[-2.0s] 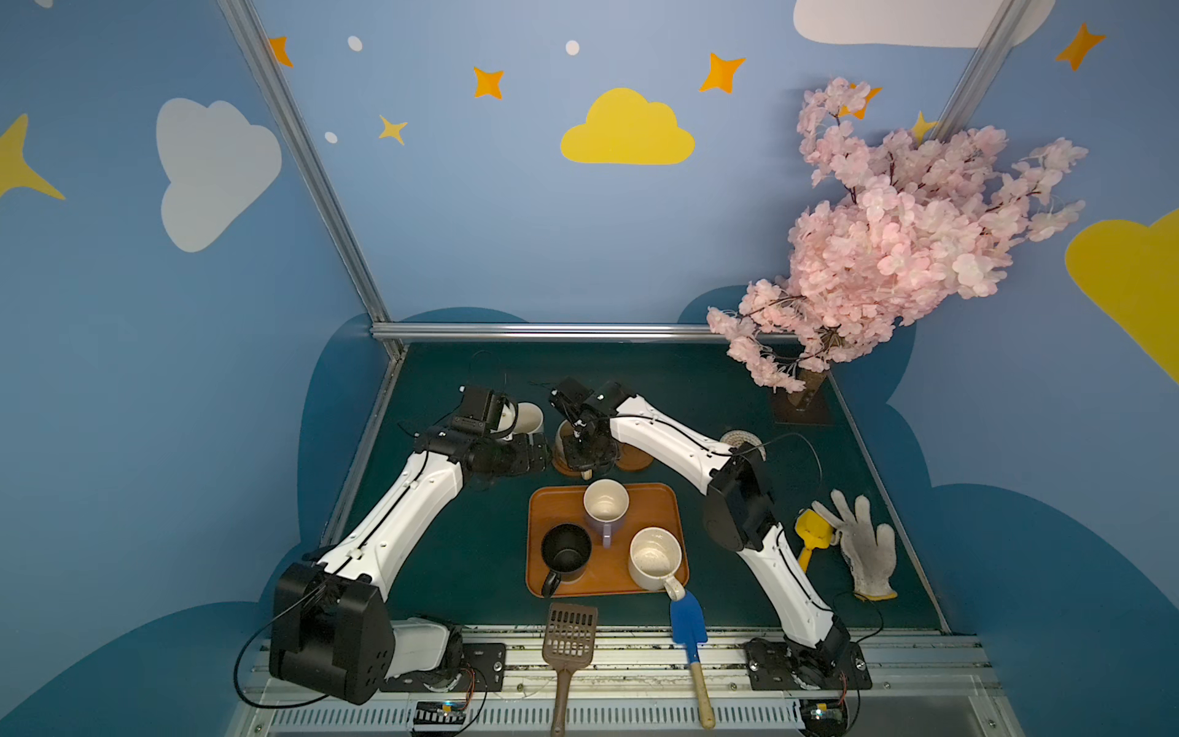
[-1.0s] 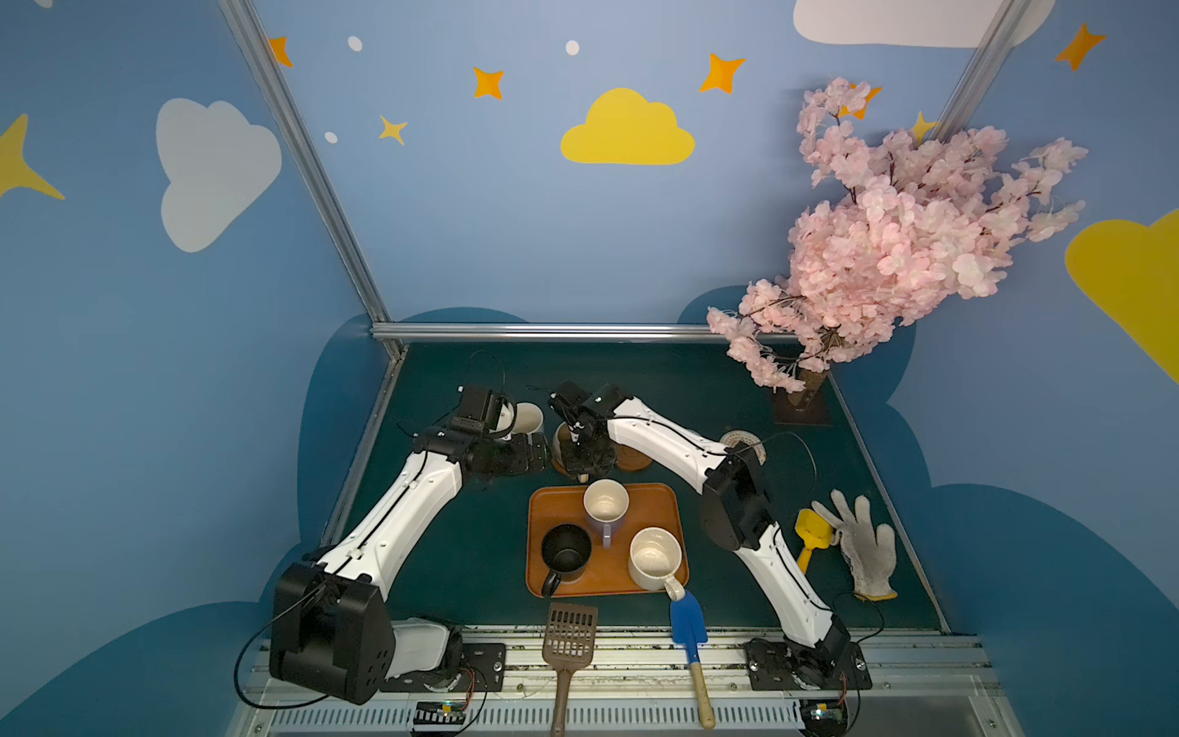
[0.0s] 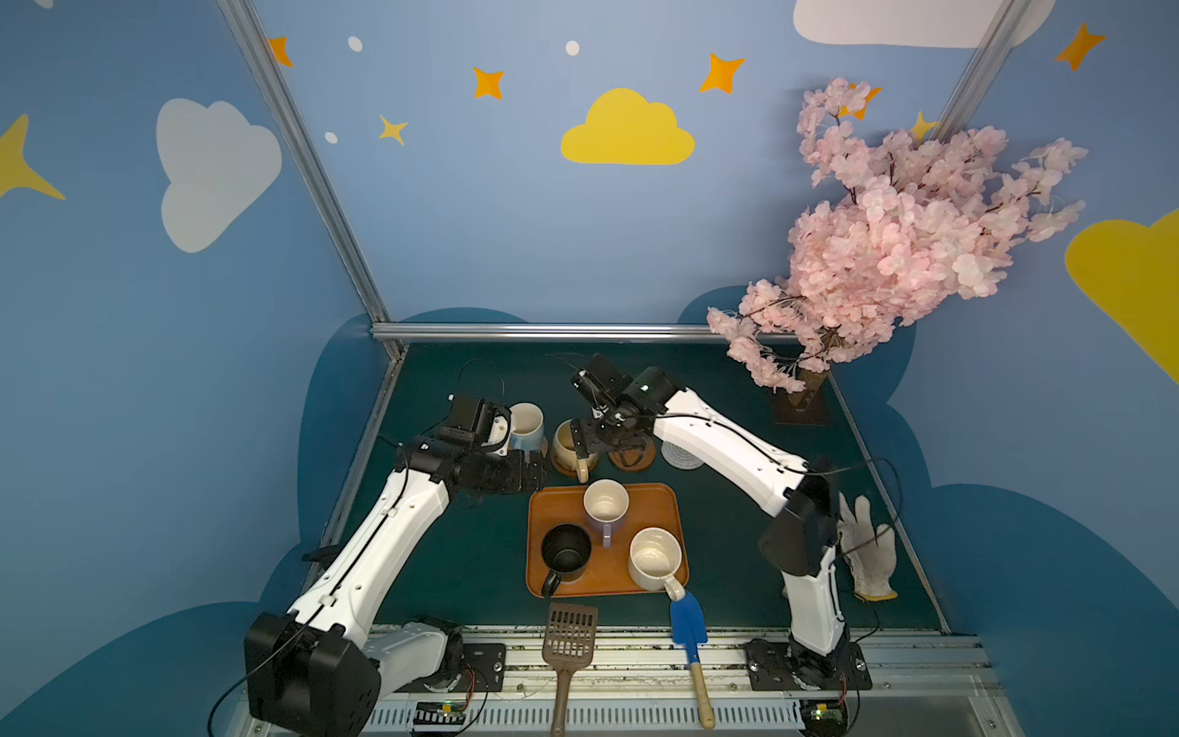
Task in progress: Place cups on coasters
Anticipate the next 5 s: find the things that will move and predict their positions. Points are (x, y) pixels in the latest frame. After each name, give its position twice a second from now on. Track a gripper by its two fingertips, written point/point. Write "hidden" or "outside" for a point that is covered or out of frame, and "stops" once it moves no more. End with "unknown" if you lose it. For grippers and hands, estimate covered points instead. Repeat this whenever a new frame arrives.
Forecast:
lavender mug: (606, 507) (606, 507) (606, 507) (606, 507) (606, 507) (606, 507) (602, 504) (605, 496) (613, 486) (626, 480) (636, 453)
left gripper: (549, 462)/(547, 486) (554, 486)/(551, 513) (560, 510)/(556, 539) (566, 534)/(560, 566) stops
right gripper: (577, 453)/(602, 451) (585, 481)/(609, 477) (593, 509)/(616, 503) (601, 536)/(623, 529) (599, 539)/(619, 533) (600, 538)/(616, 534) (603, 537)/(616, 532) (611, 532)/(624, 527) (621, 525)/(634, 519) (633, 517)/(646, 512) (641, 483)/(654, 479)

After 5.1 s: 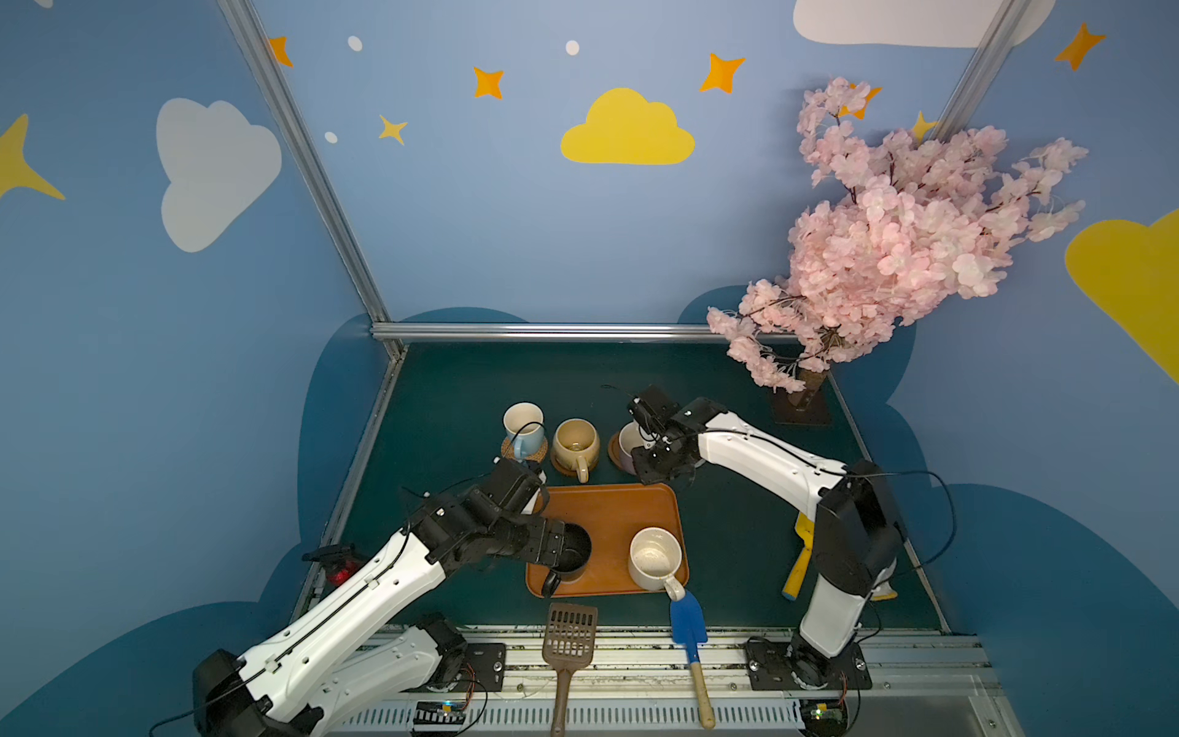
black mug: (566, 553) (566, 553) (566, 553) (566, 553) (566, 553) (566, 553) (570, 551) (580, 533) (603, 509) (626, 487) (637, 477)
left gripper: (566, 529)/(558, 562) (566, 529)/(558, 562) (567, 539)/(558, 572) (572, 558)/(560, 591) (570, 569)/(556, 594) (566, 579)/(552, 593) (567, 580)/(552, 592) (578, 566)/(563, 577) (601, 543)/(587, 552) (623, 523)/(610, 530) (633, 514)/(620, 521)
right gripper: (643, 475)/(656, 472) (641, 462)/(654, 461) (638, 462)/(651, 461) (636, 462)/(652, 461) (637, 458)/(655, 458) (639, 453)/(659, 456) (648, 454)/(665, 460) (664, 449)/(673, 465) (670, 450)/(677, 472) (673, 454)/(681, 478) (681, 456)/(688, 480)

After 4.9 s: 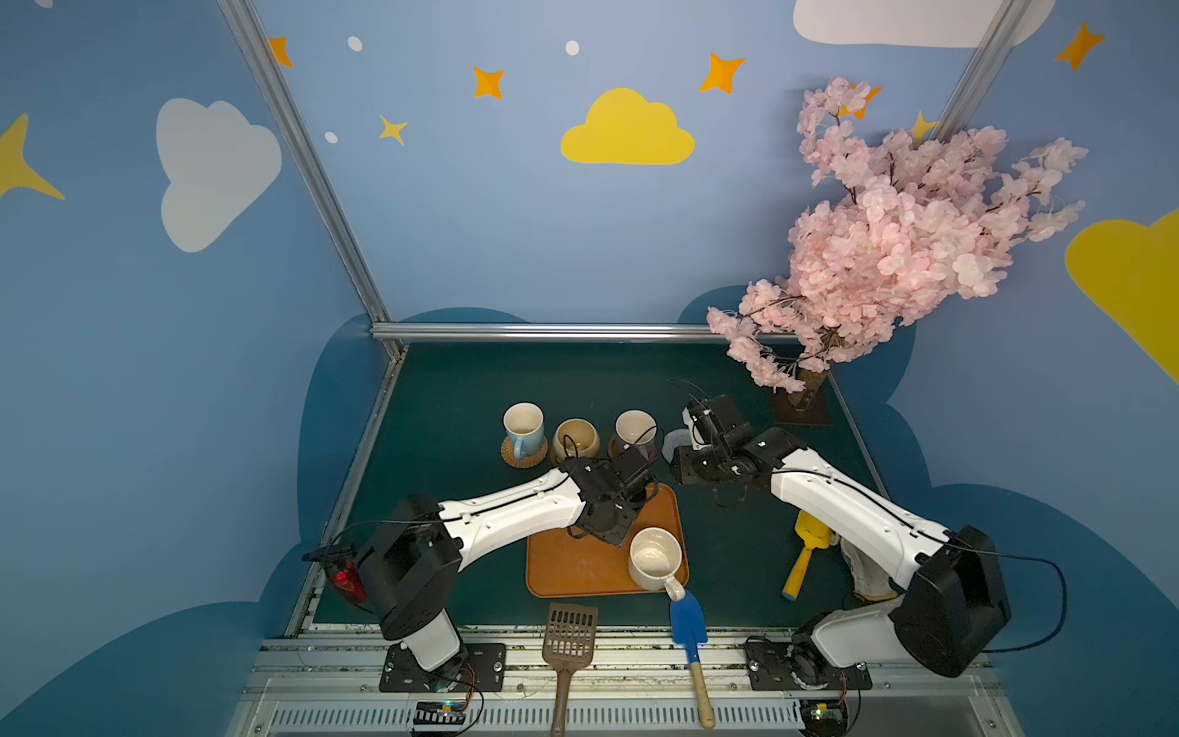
black mug: (634, 483) (655, 454) (688, 432) stops
left gripper: (630, 520)/(617, 527) (651, 490)/(638, 497) (685, 467)/(672, 470) (698, 460)/(685, 462) (698, 455)/(683, 459) (698, 461)/(683, 462) (699, 462)/(682, 462) (703, 461)/(679, 461) (711, 454)/(683, 455) (720, 442)/(693, 446) (709, 432)/(684, 441)
right gripper: (676, 457)/(683, 481) (703, 452)/(707, 477) (738, 455)/(740, 477) (748, 462)/(752, 486) (746, 468)/(752, 492) (746, 470)/(752, 494) (746, 471)/(752, 495) (747, 472)/(752, 497) (744, 474)/(749, 499) (739, 477)/(744, 503) (727, 492)/(731, 516)

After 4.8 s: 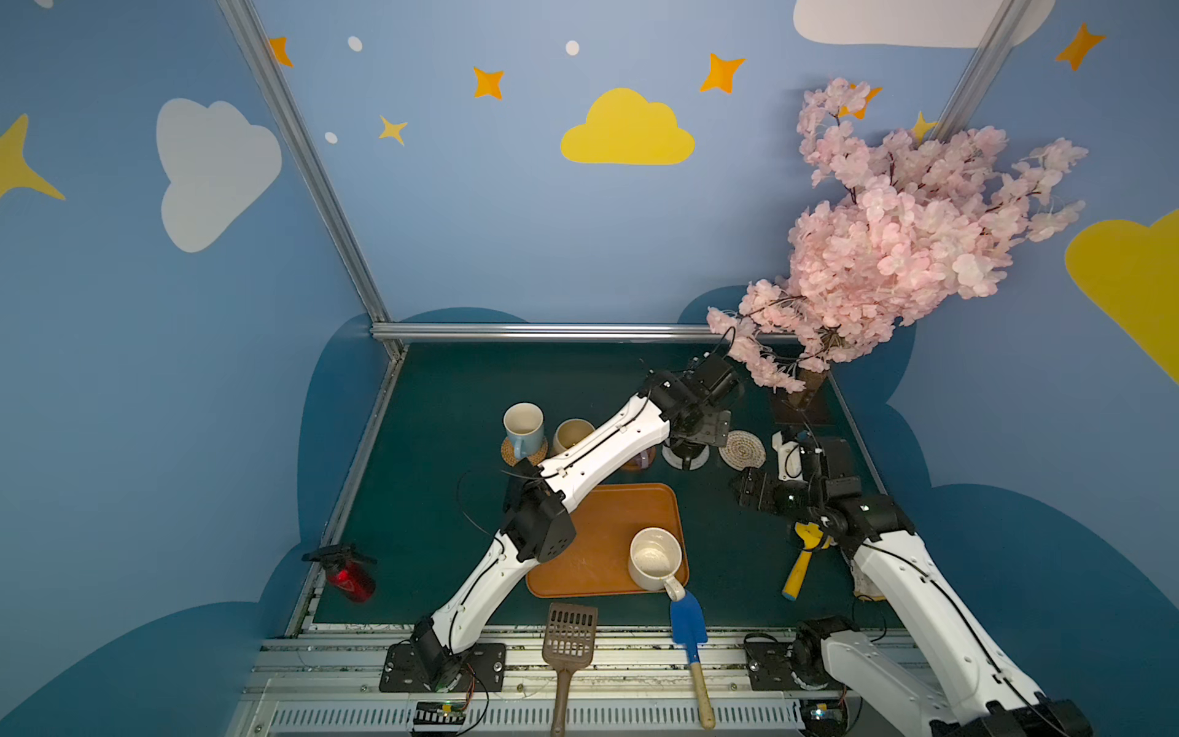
white mug: (656, 558) (656, 558) (656, 558) (656, 558) (657, 546) (682, 515) (723, 469) (756, 432) (759, 427) (751, 433) (750, 434)
left gripper: (726, 435)/(698, 440) (683, 427)/(664, 443) (640, 419)/(629, 445) (597, 411)/(595, 448) (594, 408)/(592, 446) (600, 406)/(598, 444) (610, 405)/(609, 440) (623, 405)/(620, 437) (637, 412)/(630, 441) stops
right gripper: (735, 479)/(741, 505) (715, 512)/(716, 533) (696, 544)/(691, 561) (676, 577)/(667, 590) (681, 565)/(672, 578) (701, 534)/(695, 548) (731, 490)/(730, 505) (756, 453)/(758, 469) (755, 442)/(757, 457) (744, 440)/(748, 457) (742, 439)/(745, 457)

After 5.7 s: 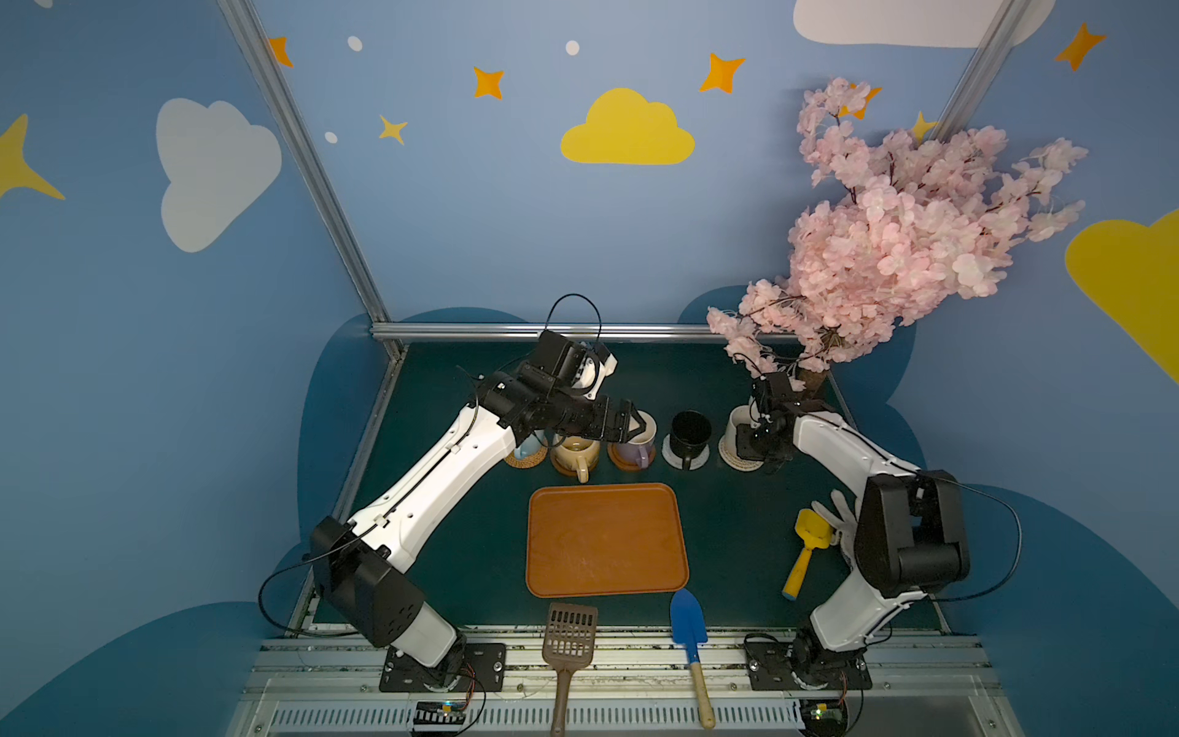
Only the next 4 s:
left gripper: (639, 409)/(632, 440) (636, 410)/(630, 442) (602, 406)/(597, 439) (544, 407)/(539, 439) (508, 429)/(505, 457) (472, 451)/(472, 475) (490, 458)/(490, 478) (501, 457)/(501, 477) (501, 457)/(501, 477)
right gripper: (739, 437)/(742, 457) (737, 433)/(741, 457) (743, 429)/(745, 455) (761, 432)/(760, 457) (776, 447)/(771, 471) (790, 462)/(783, 485) (772, 461)/(766, 483) (753, 457)/(752, 483) (750, 452)/(749, 478)

